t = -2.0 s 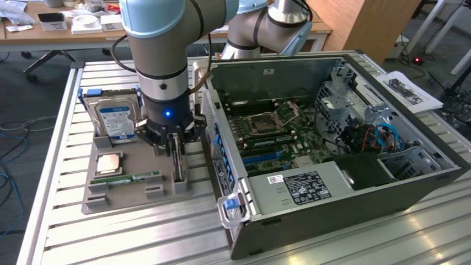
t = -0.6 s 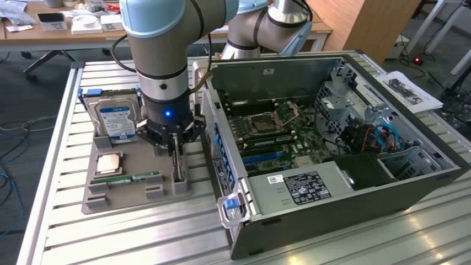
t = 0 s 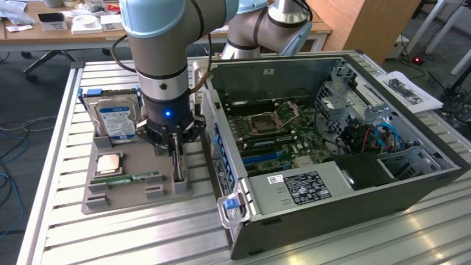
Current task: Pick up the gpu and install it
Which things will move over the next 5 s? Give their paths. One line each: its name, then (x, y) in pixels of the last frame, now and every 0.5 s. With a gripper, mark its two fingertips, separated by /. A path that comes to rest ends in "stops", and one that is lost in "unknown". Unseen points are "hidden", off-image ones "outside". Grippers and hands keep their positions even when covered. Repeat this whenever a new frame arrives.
graphics card: (177, 153) (177, 153) (177, 153) (177, 153) (177, 152) (177, 151) (177, 148) (176, 145) (175, 141) (174, 135) (173, 129)
gripper: (181, 151)/(173, 152) (181, 151)/(173, 152) (181, 151)/(173, 152) (181, 151)/(173, 152) (181, 151)/(173, 152) (180, 149)/(172, 150) (180, 147)/(172, 148) (180, 143)/(172, 144) (179, 139)/(171, 140) (179, 133)/(170, 134) (178, 127)/(169, 128)

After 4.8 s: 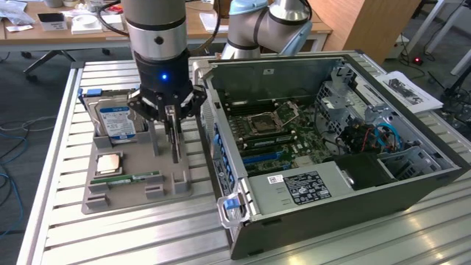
graphics card: (174, 132) (173, 124) (172, 116) (171, 109) (171, 101) (170, 94) (169, 87) (168, 79) (168, 74) stops
gripper: (178, 130)/(170, 131) (178, 124)/(169, 125) (177, 118)/(168, 119) (176, 109)/(167, 110) (175, 100)/(166, 101) (175, 92)/(165, 93) (174, 86)/(164, 87) (173, 79)/(163, 80) (173, 73)/(162, 74) stops

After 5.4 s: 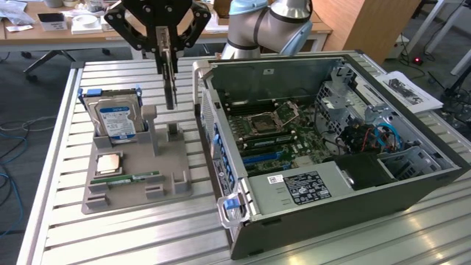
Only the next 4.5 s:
graphics card: (168, 70) (173, 69) (180, 69) (187, 68) (196, 68) (204, 67) (214, 66) (226, 66) (239, 65) (247, 65)
gripper: (173, 71)/(162, 72) (178, 71)/(167, 72) (184, 70)/(173, 71) (191, 70)/(181, 71) (198, 69)/(188, 70) (207, 69)/(197, 69) (217, 68)/(207, 68) (229, 66)/(219, 67) (241, 65)/(232, 66) (253, 64)/(244, 65)

